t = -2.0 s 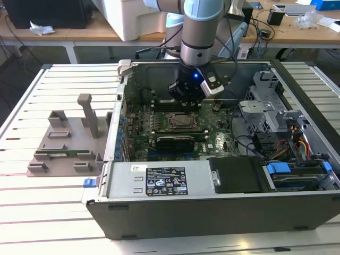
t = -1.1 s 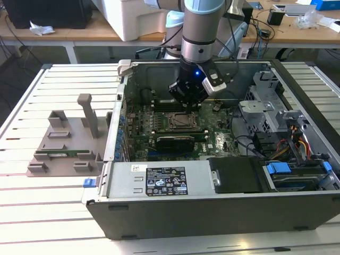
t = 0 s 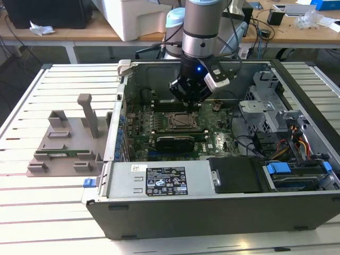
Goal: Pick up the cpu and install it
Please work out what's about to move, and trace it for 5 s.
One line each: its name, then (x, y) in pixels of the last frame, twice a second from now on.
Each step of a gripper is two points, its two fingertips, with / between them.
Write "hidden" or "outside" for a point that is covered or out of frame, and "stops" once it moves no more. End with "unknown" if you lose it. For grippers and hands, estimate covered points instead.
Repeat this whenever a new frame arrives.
gripper: (189, 112)/(189, 112) (189, 108)/(189, 108) (190, 106)/(190, 106) (190, 104)/(190, 104) (190, 102)/(190, 102) (191, 99)/(190, 99) (191, 98)/(191, 98) (191, 98)/(191, 98) (191, 98)/(191, 98) (191, 97)/(190, 97) (190, 93)/(190, 93)

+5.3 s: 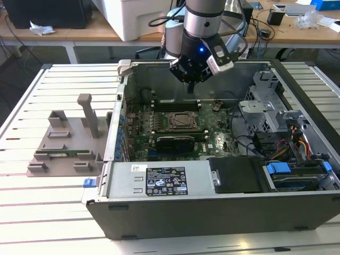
gripper: (190, 91)/(189, 91) (190, 94)/(190, 94) (190, 96)/(190, 96) (190, 97)/(190, 97) (191, 98)/(190, 98) (191, 100)/(191, 100) (191, 101)/(191, 101) (191, 102)/(191, 102) (191, 104)/(191, 104) (192, 106)/(191, 106) (191, 108)/(191, 108)

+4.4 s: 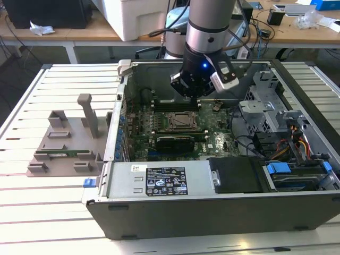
gripper: (192, 106)/(191, 106) (192, 108)/(191, 108) (190, 110)/(190, 110) (185, 116)/(185, 116) (181, 120)/(180, 120) (175, 125)/(175, 125) (172, 129)/(171, 129) (170, 131)/(169, 131) (167, 130)/(166, 130) stops

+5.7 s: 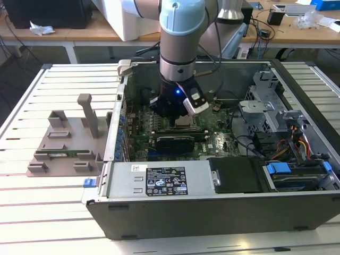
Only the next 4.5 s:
gripper: (171, 124)/(171, 124) (176, 124)/(176, 124) (183, 121)/(183, 121) (184, 115)/(184, 115) (185, 112)/(184, 112) (185, 110)/(185, 110) (185, 108)/(185, 108) (185, 105)/(185, 105) (185, 102)/(185, 102) (186, 98)/(186, 98)

